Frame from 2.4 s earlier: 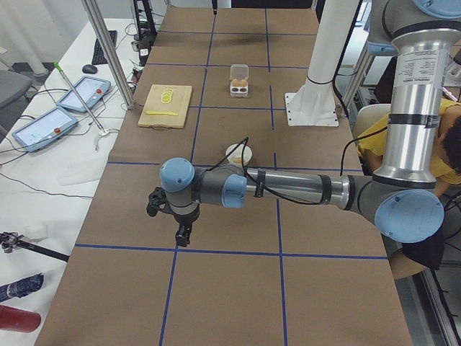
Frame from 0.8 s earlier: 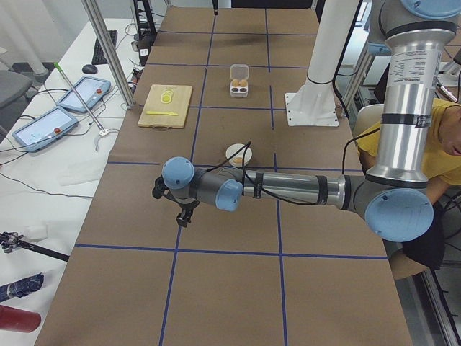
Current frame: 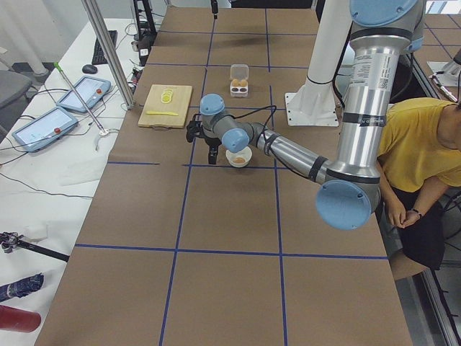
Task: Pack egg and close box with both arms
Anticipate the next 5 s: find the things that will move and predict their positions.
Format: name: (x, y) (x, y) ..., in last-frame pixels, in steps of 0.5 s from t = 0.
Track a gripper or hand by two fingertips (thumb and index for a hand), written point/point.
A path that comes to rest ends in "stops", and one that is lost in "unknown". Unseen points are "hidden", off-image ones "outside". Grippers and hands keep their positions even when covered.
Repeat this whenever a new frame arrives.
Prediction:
brown egg: (239, 160) (239, 160) (239, 160) (239, 160) (239, 160) (239, 160) (238, 156) (236, 145) (234, 135) (234, 119) (234, 100)
robot's left gripper: (224, 161)/(225, 145) (234, 157)/(234, 145) (236, 157)/(236, 147) (237, 160)/(237, 151) (237, 161)/(237, 152) (238, 162)/(238, 154) (238, 164)/(238, 155) (239, 163)/(239, 157) (237, 146)/(237, 141) (231, 115)/(231, 110) (234, 94)/(236, 88)

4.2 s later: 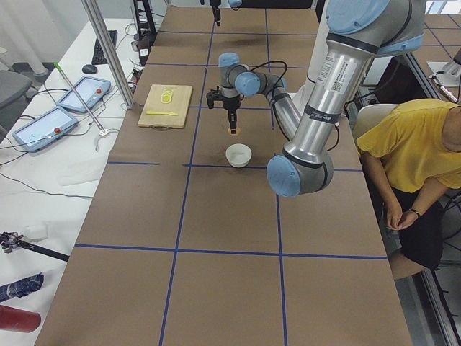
brown egg: (233, 130) (234, 111) (234, 92) (235, 83) (238, 84) (241, 84) (242, 85) (242, 87) (243, 88) hidden hidden
robot's left gripper: (234, 134)/(233, 129) (232, 105)/(233, 99) (234, 88)/(236, 82) (236, 86)/(238, 80) (241, 87)/(243, 82) (242, 86)/(244, 80) (241, 84)/(243, 78) (239, 88)/(243, 76) (237, 88)/(241, 77) (224, 100)/(230, 88) (208, 112)/(216, 100)
robot's right gripper: (219, 26)/(217, 21) (219, 26)/(217, 21) (219, 26)/(217, 21) (219, 26)/(217, 21) (219, 26)/(217, 21) (219, 26)/(217, 22) (219, 26)/(217, 22) (219, 26)/(217, 22) (219, 26)/(217, 22) (221, 38)/(220, 34) (230, 63)/(231, 61)

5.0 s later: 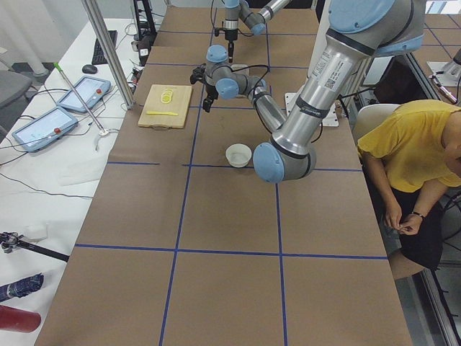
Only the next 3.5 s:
hand on the right: (401, 226)/(398, 232) (401, 227)/(398, 232) (401, 227)/(398, 233) (402, 229)/(399, 234) (402, 230)/(401, 235) (403, 232)/(403, 237) (405, 233)/(405, 238) (408, 234)/(408, 239)
robot's left gripper: (207, 112)/(215, 100) (202, 115)/(210, 103) (193, 119)/(202, 108) (178, 140)/(190, 128) (158, 184)/(176, 172) (151, 233)/(171, 215) (167, 239)/(180, 216) (173, 236)/(181, 212)
robot's right gripper: (232, 65)/(232, 63) (237, 81)/(237, 81) (234, 74)/(234, 74) (222, 52)/(224, 51) (212, 23)/(215, 21) (211, 11)/(211, 6) (211, 5)/outside (210, 4)/outside

